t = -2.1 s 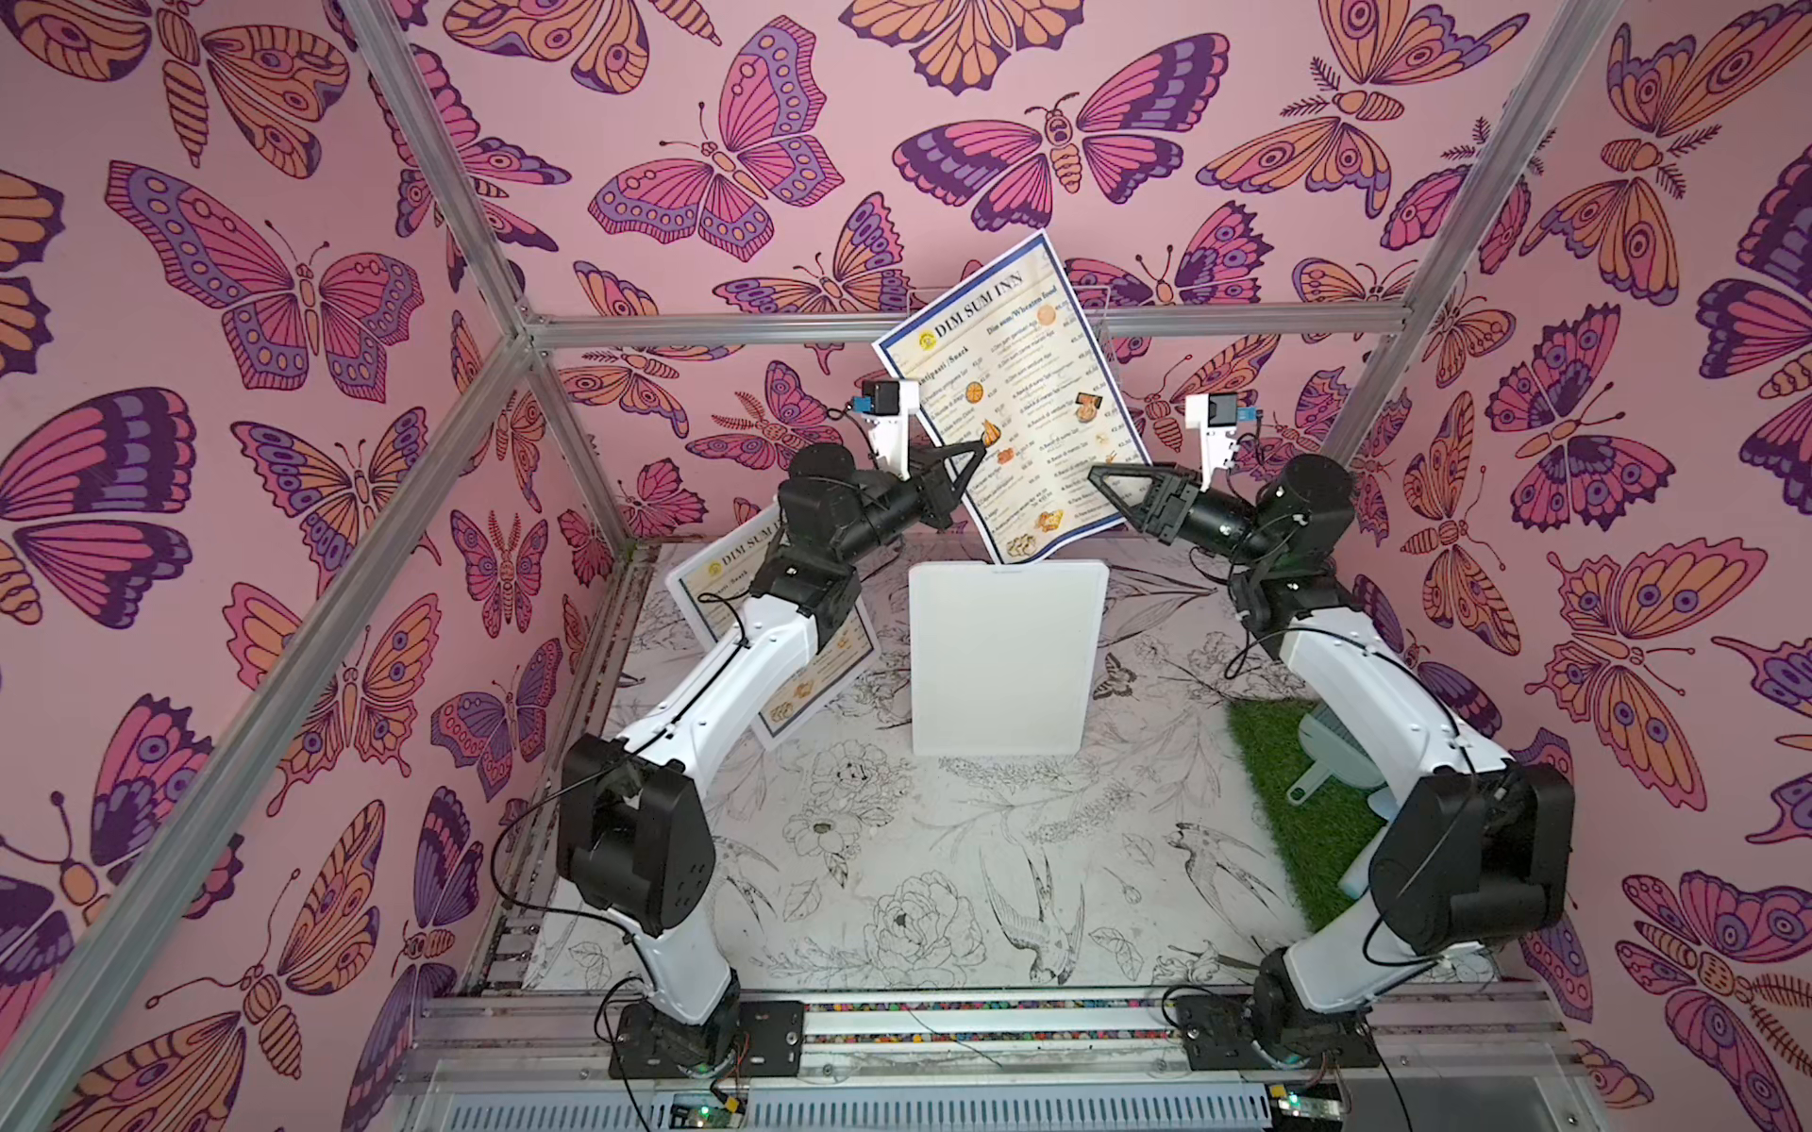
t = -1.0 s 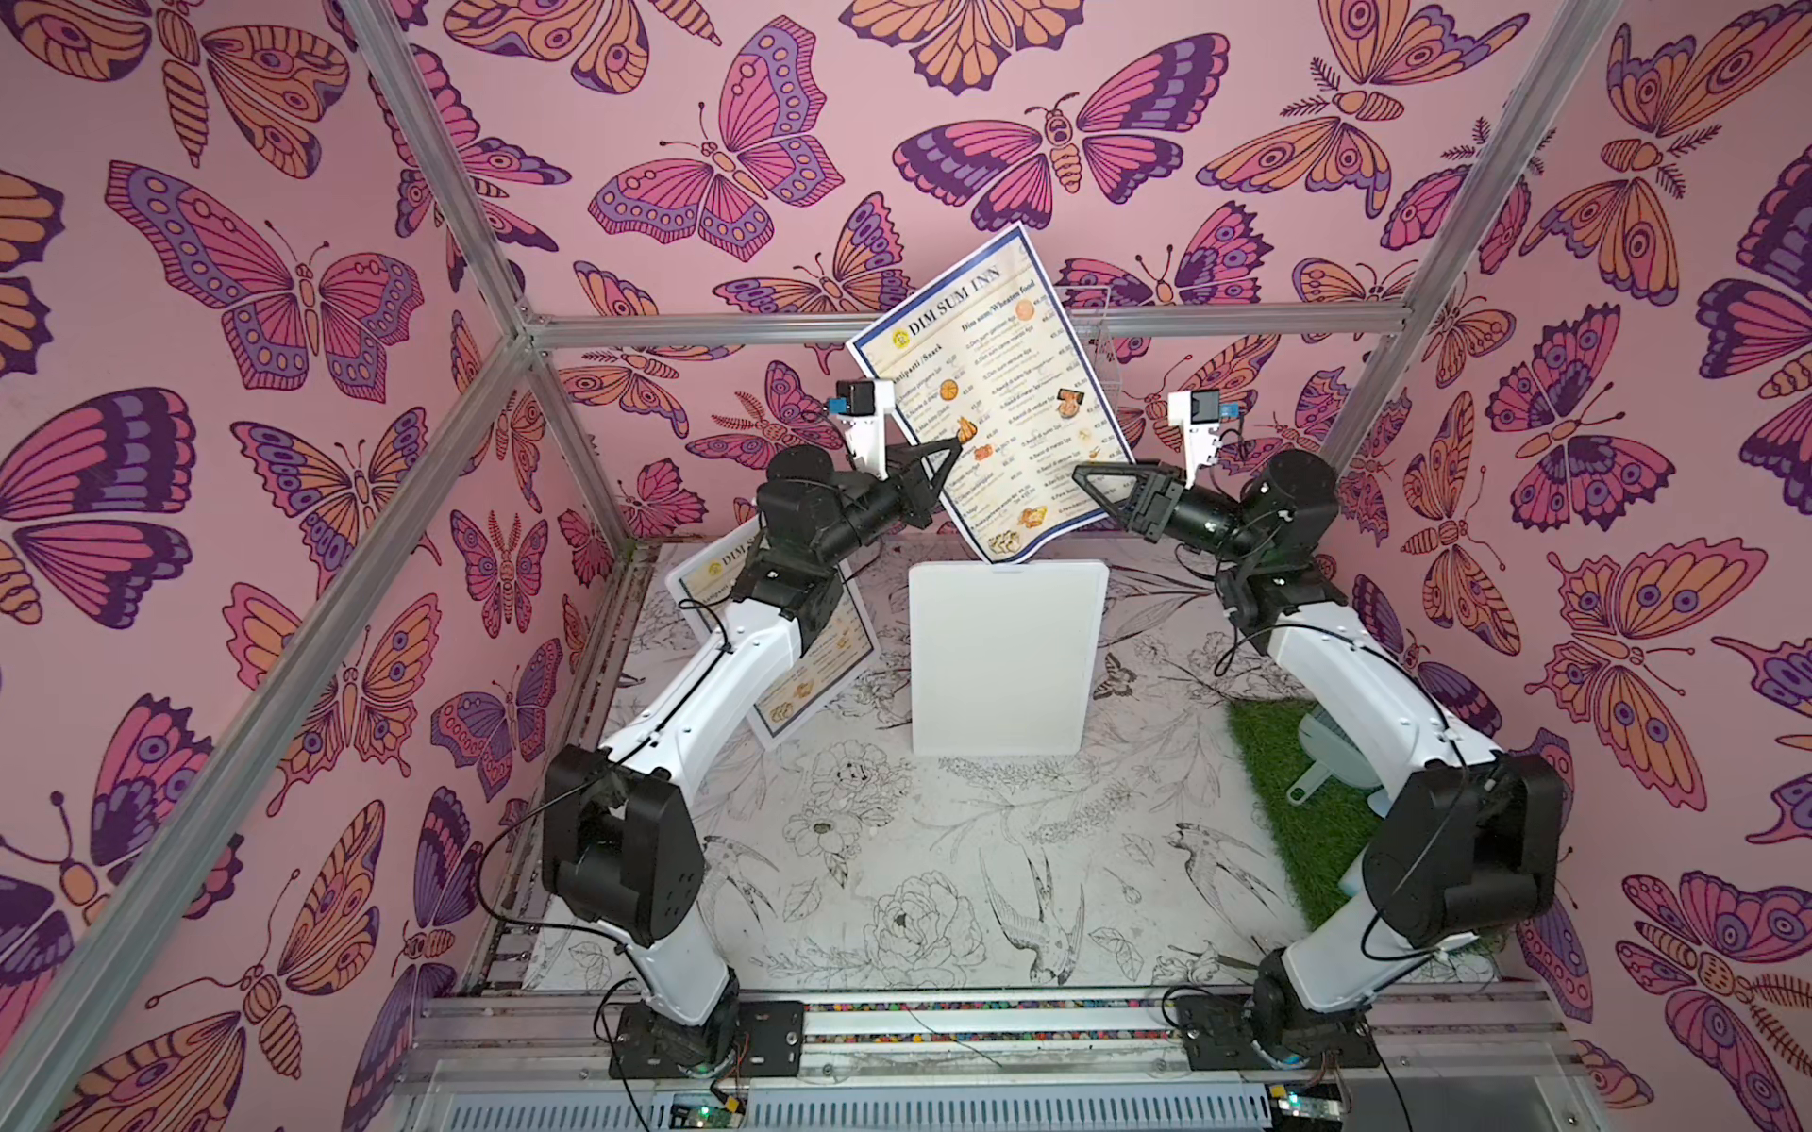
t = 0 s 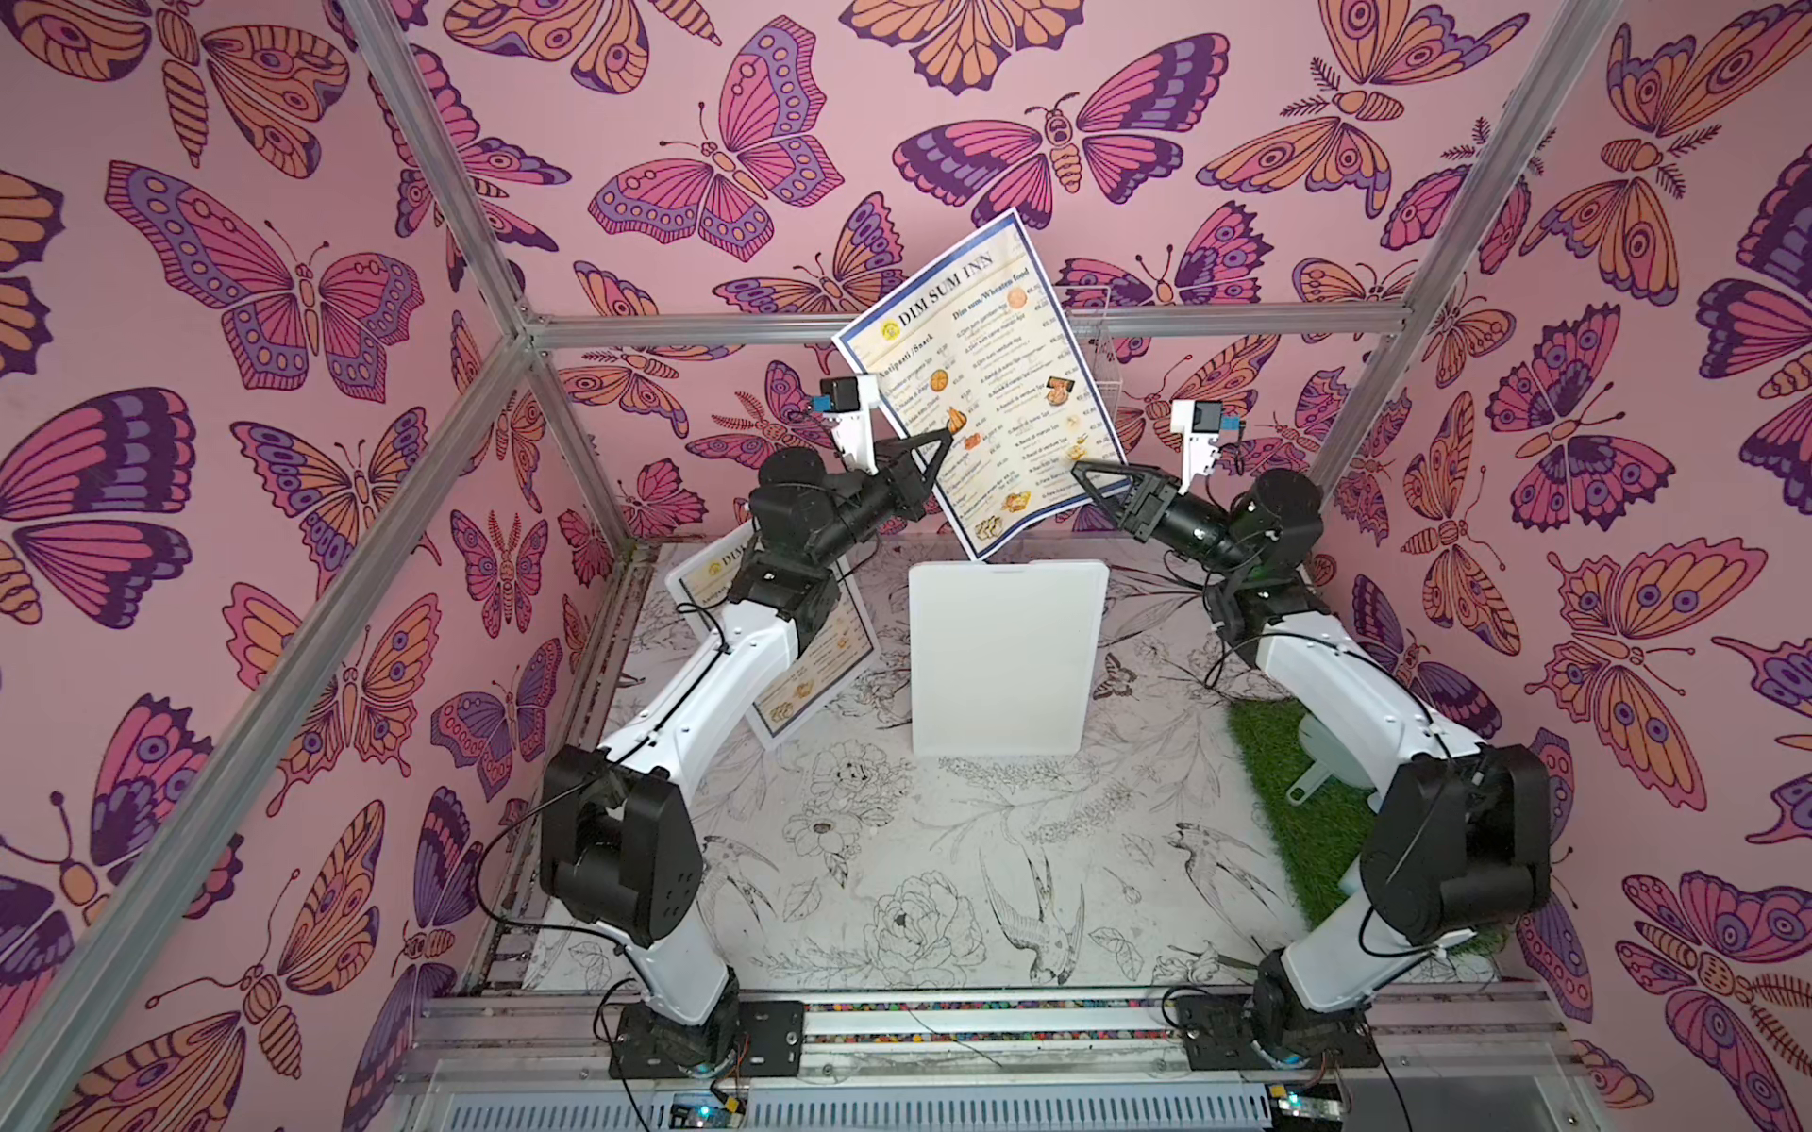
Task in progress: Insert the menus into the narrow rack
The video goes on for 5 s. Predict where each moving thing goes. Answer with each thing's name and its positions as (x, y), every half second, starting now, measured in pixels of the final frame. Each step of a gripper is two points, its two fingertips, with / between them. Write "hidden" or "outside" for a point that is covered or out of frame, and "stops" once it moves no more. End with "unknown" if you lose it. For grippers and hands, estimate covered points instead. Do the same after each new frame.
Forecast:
dim sum menu sheet: (982, 388) (997, 384) (1004, 386) (1005, 396) (1012, 404) (1021, 389) (1019, 385) (1015, 379) (1011, 391) (1011, 405) (1002, 408)

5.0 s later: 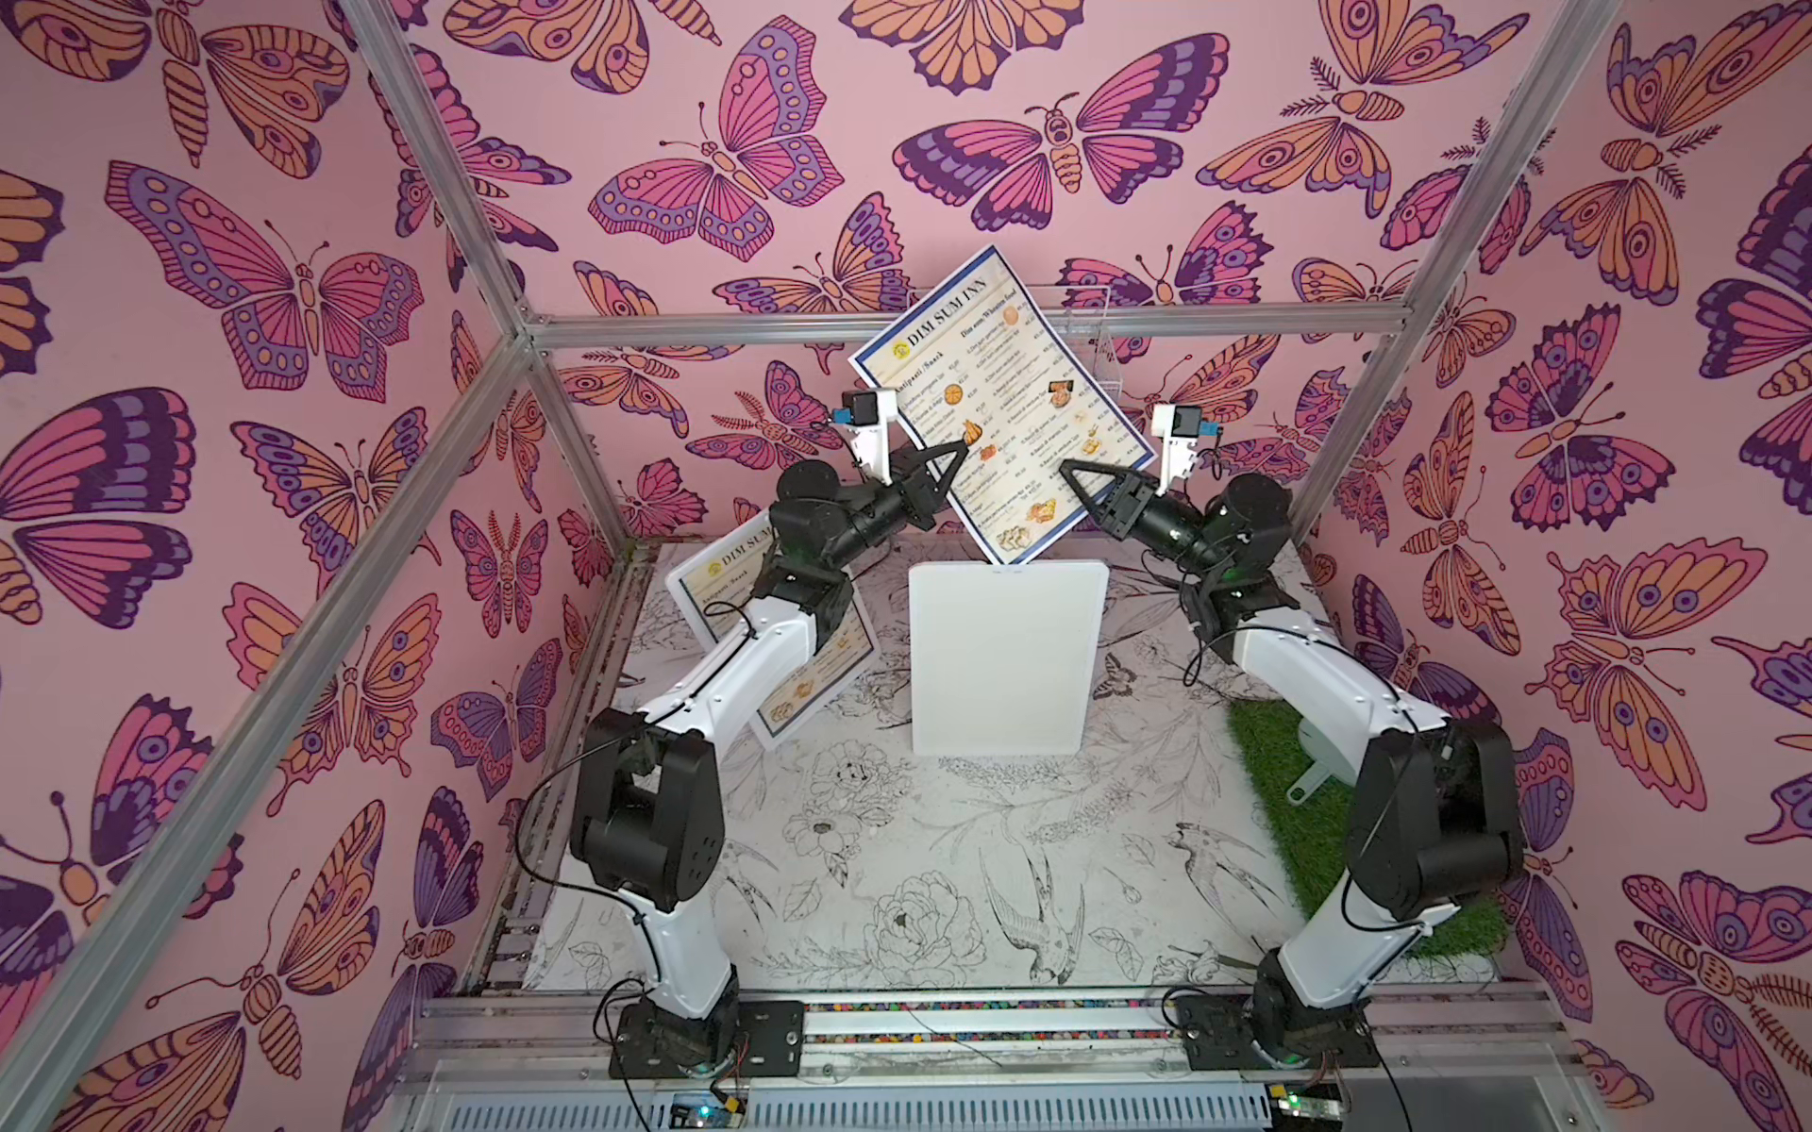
dim sum menu sheet: (1002, 408) (991, 412) (980, 419) (977, 424) (974, 430) (978, 438) (974, 456) stops
robot's left gripper: (967, 445)/(967, 445) (957, 450)/(958, 451) (948, 457)/(949, 458) (944, 463)/(945, 463) stops
robot's right gripper: (1064, 465)/(1068, 464) (1058, 467)/(1063, 466) (1055, 468)/(1064, 466) (1050, 475)/(1066, 471) (1070, 469)/(1091, 463) (1076, 477)/(1099, 471) (1079, 481)/(1103, 474) (1074, 478)/(1097, 471) (1049, 478)/(1069, 473) (1048, 473)/(1053, 468) (1053, 468)/(1054, 463)

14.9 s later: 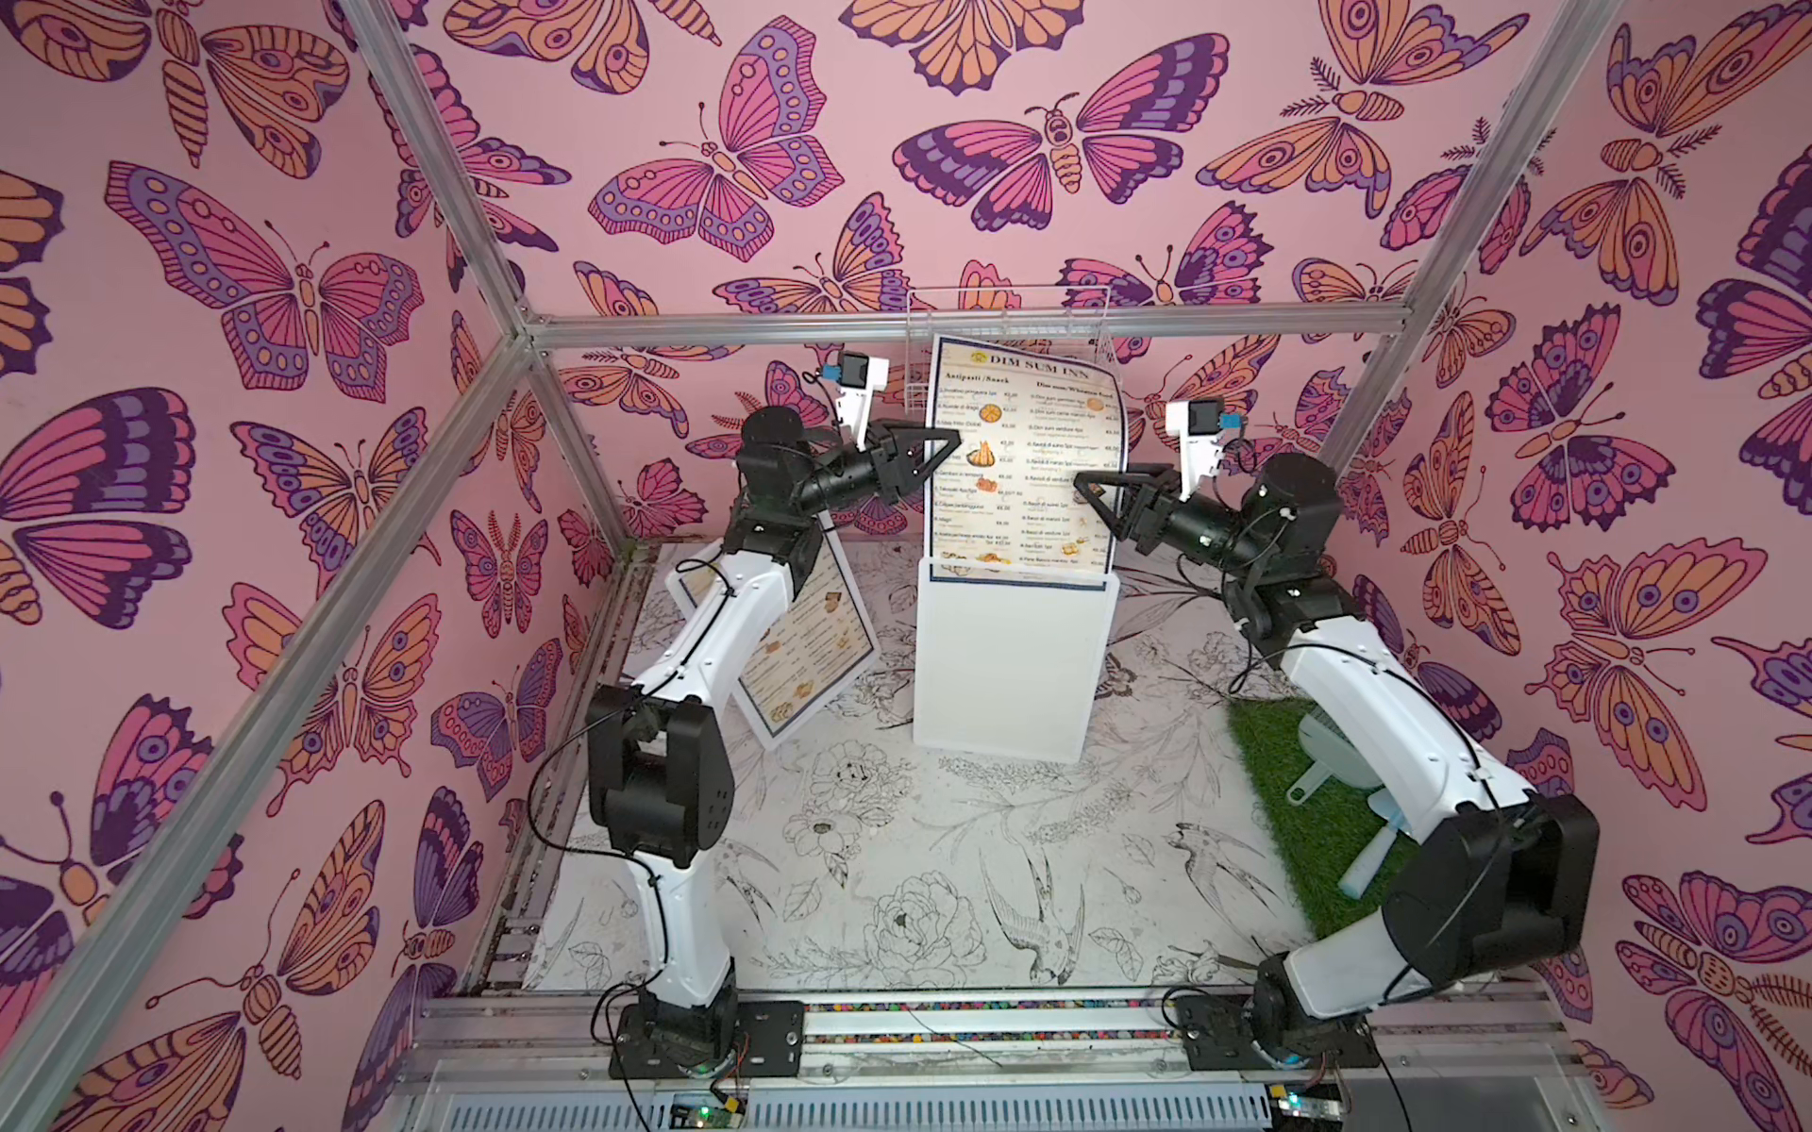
dim sum menu sheet: (1025, 458) (1030, 458) (1025, 485) (1025, 507) (1027, 523) (1022, 543) (1021, 561) (1019, 567) (1019, 570) (1020, 573) (1021, 585)
robot's left gripper: (954, 432)/(962, 438) (953, 433)/(964, 440) (952, 432)/(964, 441) (959, 426)/(970, 436) (959, 437)/(970, 446) (960, 458)/(971, 465) (960, 461)/(971, 468) (967, 472)/(977, 479) stops
robot's right gripper: (1079, 479)/(1095, 469) (1083, 465)/(1086, 464) (1076, 489)/(1083, 484) (1083, 459)/(1087, 455) (1078, 484)/(1088, 478) (1084, 474)/(1086, 472) (1081, 474)/(1097, 465) (1093, 430)/(1120, 423) (1024, 427)/(1056, 419) (1009, 430)/(1042, 423) (1012, 458)/(1044, 450)

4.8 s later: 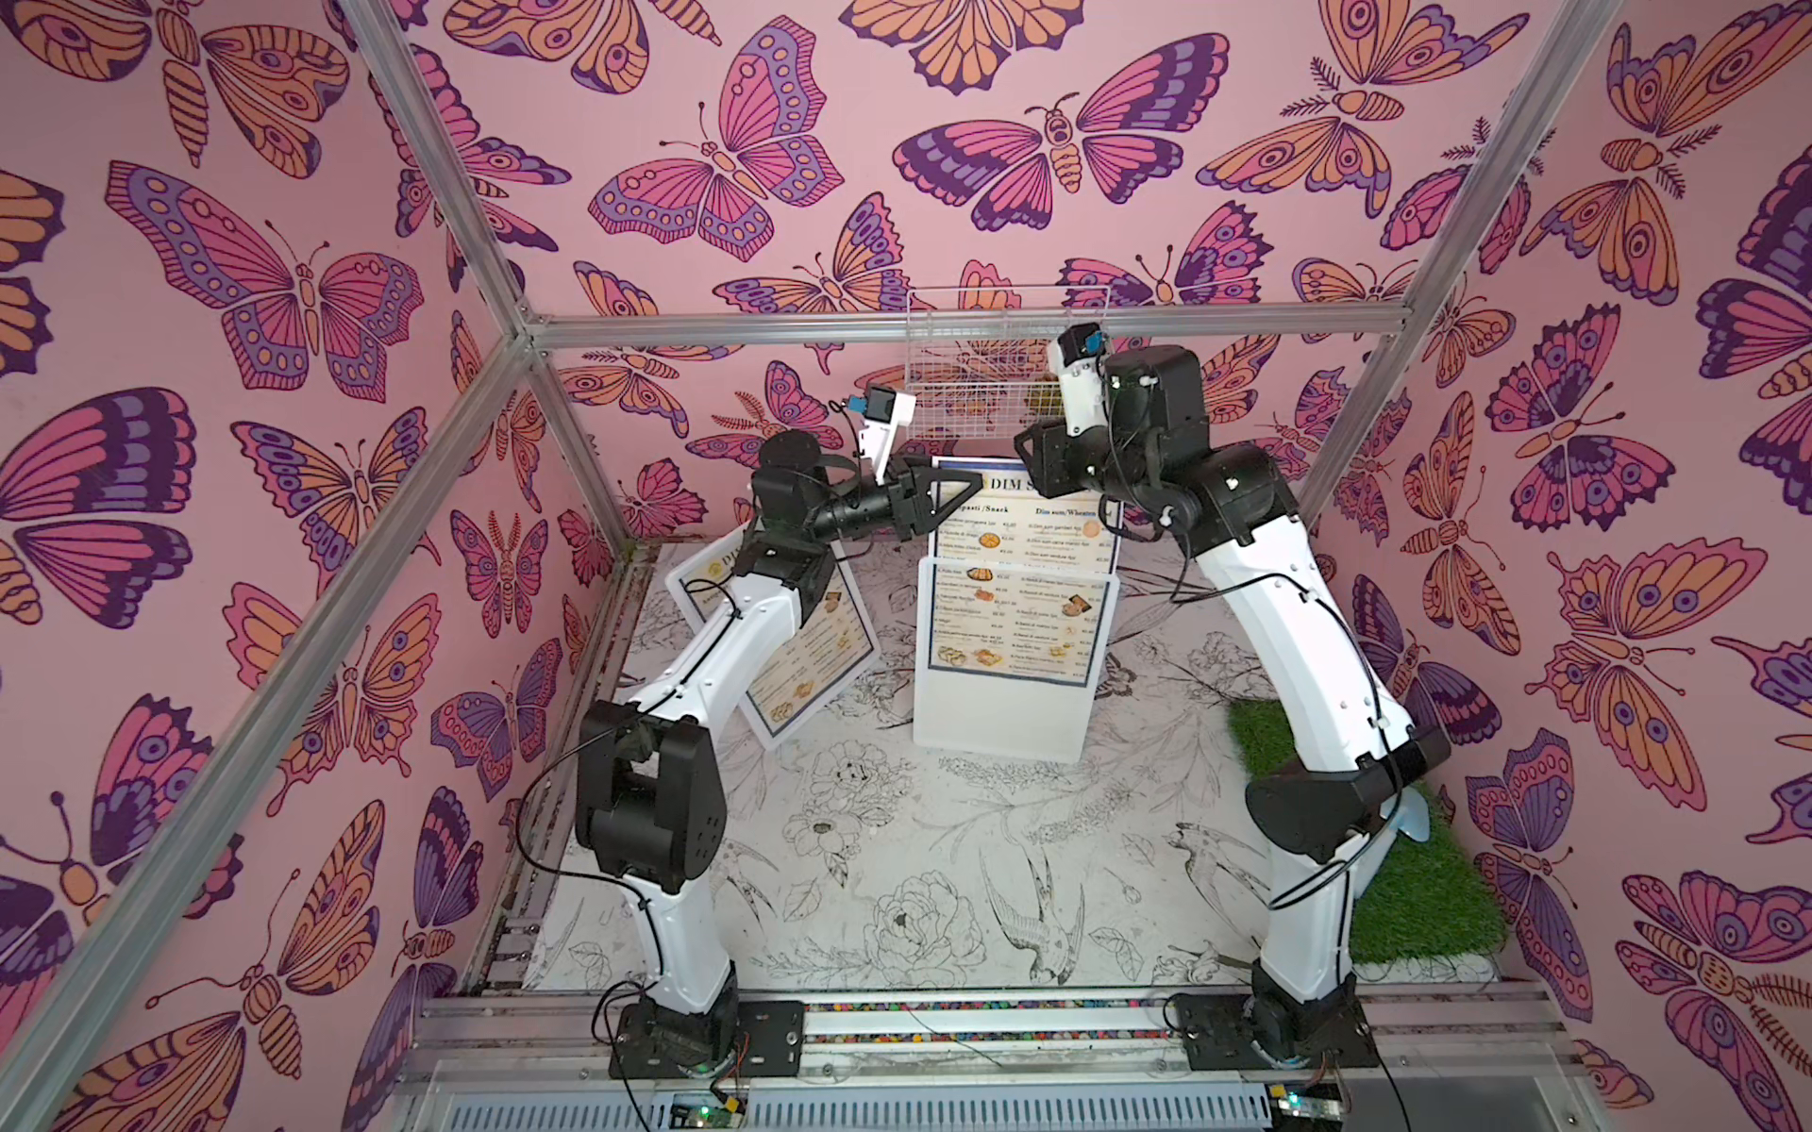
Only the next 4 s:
dim sum menu sheet: (1022, 574) (1019, 597) (1016, 619) (1014, 645) stops
robot's left gripper: (976, 471)/(984, 481) (975, 481)/(984, 491) (972, 497)/(982, 506) (968, 514)/(978, 524) (965, 514)/(977, 525) (946, 512)/(963, 523) (794, 587)/(862, 596) (715, 725)/(789, 722) (696, 707)/(767, 703)
robot's right gripper: (1015, 441)/(1048, 433) (1012, 475)/(1043, 467) (1010, 499)/(1040, 491) (1012, 536)/(1041, 528) (1011, 547)/(1039, 538) (1008, 551)/(1036, 542) (1076, 557)/(1154, 533) (1177, 711)/(1254, 709) (1175, 688)/(1246, 690)

